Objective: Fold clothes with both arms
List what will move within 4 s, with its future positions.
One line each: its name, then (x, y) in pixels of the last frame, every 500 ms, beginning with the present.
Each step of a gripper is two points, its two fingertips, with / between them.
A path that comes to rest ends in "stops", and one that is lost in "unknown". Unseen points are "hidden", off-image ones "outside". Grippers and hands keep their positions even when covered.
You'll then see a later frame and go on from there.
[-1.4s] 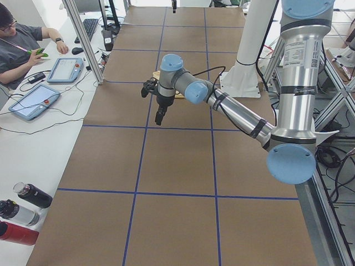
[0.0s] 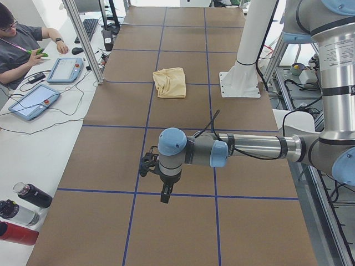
robot's left gripper: (166, 200)/(172, 180) (165, 199)/(171, 179) (169, 201)/(174, 181) (174, 197)/(178, 176) (174, 197)/(179, 176) (175, 197)/(179, 177) (176, 201)/(180, 180) stops

